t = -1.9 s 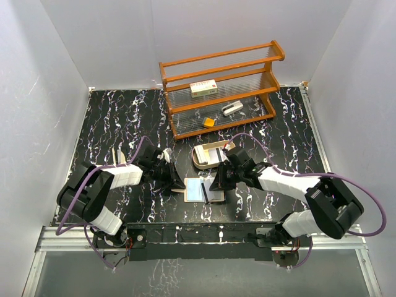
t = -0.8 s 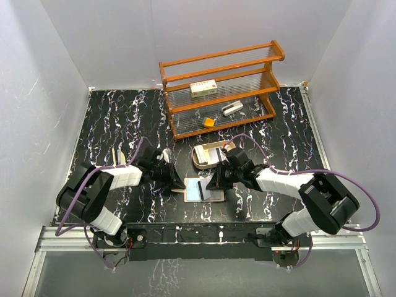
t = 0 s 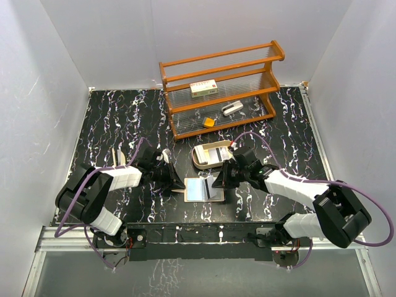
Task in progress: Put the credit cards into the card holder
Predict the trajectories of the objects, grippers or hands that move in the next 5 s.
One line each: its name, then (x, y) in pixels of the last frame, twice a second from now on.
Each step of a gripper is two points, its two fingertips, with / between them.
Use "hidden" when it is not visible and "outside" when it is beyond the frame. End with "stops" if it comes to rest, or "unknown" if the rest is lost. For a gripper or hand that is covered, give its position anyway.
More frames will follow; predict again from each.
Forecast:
silver card with black stripe: (212, 187) (210, 189) (210, 191) (211, 190) (210, 190) (209, 190) (206, 189) (204, 190) (200, 192) (207, 188) (211, 185)
robot's right gripper: (213, 185)/(214, 185) (212, 188)/(213, 189) (210, 189)/(211, 189) (212, 188)/(213, 188) (211, 189)/(212, 190) (210, 189)/(211, 190) (208, 188)/(209, 188) (206, 187)/(207, 188) (201, 190)/(202, 191) (206, 186)/(207, 187) (212, 184)/(213, 184)

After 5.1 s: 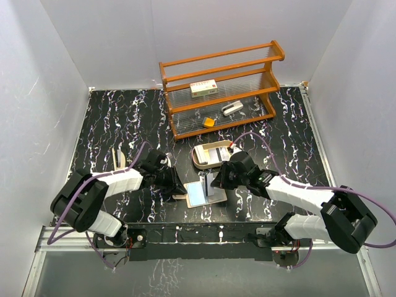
silver card with black stripe: (212, 185) (213, 186) (215, 187) (214, 190) (214, 193) (216, 193) (216, 197) (214, 202) (213, 202) (212, 200) (212, 198)
robot's right gripper: (211, 184)/(213, 184) (214, 186)/(216, 186) (215, 186)/(216, 186) (214, 189)/(215, 190) (214, 192)/(215, 193) (216, 189)/(218, 189) (217, 196)/(218, 196) (216, 200)/(217, 200) (215, 200)/(216, 200) (215, 197)/(216, 198) (215, 196)/(216, 196)

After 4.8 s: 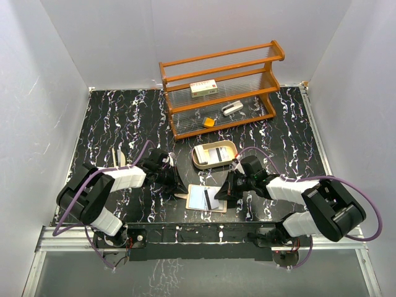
robot's right gripper: (215, 196)/(216, 197) (215, 195)/(216, 195) (214, 194)/(215, 195) (214, 195)/(215, 195) (214, 196)/(215, 196) (210, 195)/(214, 197) (207, 195)/(215, 197) (208, 193)/(220, 196) (207, 193)/(221, 196) (198, 196)/(211, 197) (197, 196)/(211, 196)

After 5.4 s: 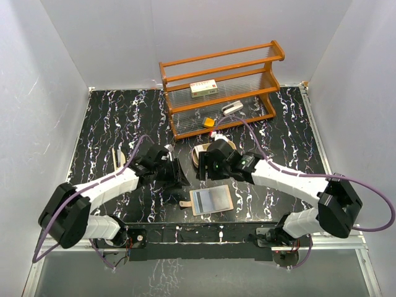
robot's left gripper: (181, 187)/(189, 184) (164, 179)/(184, 175) (156, 179)/(177, 175) (156, 182)/(177, 178) (157, 185)/(178, 181) (163, 187)/(179, 183) (165, 188)/(180, 184) stops
robot's right gripper: (198, 176)/(212, 175) (206, 149)/(217, 147) (191, 157)/(207, 154) (190, 157)/(203, 154) (191, 156)/(203, 154) (192, 154)/(202, 153) (195, 153)/(202, 153) (194, 153)/(203, 152) (196, 153)/(200, 153) stops

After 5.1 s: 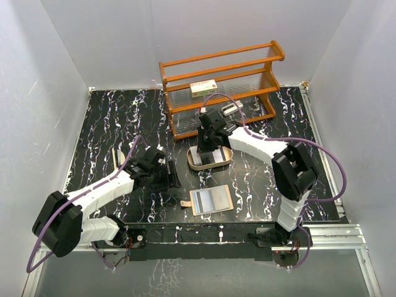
black card: hidden hidden hidden hidden hidden (196, 155) (201, 153) (206, 150) (203, 157) (199, 164) (195, 181)
robot's left gripper: (167, 189)/(180, 186) (167, 189)/(180, 186) (167, 189)/(180, 185) (167, 190)/(180, 186) (167, 190)/(180, 186) (167, 190)/(179, 187) (167, 190)/(180, 186) (187, 175)/(195, 169) (194, 160)/(196, 156) (194, 160)/(194, 159) (191, 177)/(192, 177)
robot's right gripper: (198, 151)/(199, 151) (191, 152)/(202, 152) (190, 156)/(201, 155) (192, 155)/(198, 155) (191, 154)/(198, 153) (194, 152)/(196, 152) (200, 151)/(202, 150) (208, 147)/(210, 147) (205, 158)/(206, 158) (205, 162)/(208, 163) (217, 177)/(227, 179)

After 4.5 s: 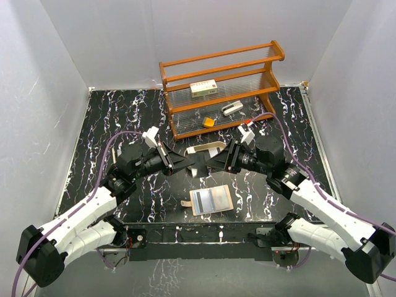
tan card holder with clear sleeves: (211, 200) (211, 200) (211, 200) (202, 202) (200, 202) stops
silver card with black stripe: (204, 202) (204, 202) (204, 202) (196, 203) (193, 204) (192, 204) (192, 202) stops
black card: (199, 165) (195, 182) (194, 193) (194, 197) (195, 199) stops
robot's left gripper: (194, 161)/(194, 160) (191, 178)/(192, 177) (191, 189)/(192, 188) (192, 192)/(192, 191) (192, 194)/(193, 194) stops
robot's right gripper: (205, 162)/(209, 163) (218, 178)/(228, 180) (225, 193)/(233, 194) (220, 200)/(223, 200) (217, 201)/(220, 201) stops

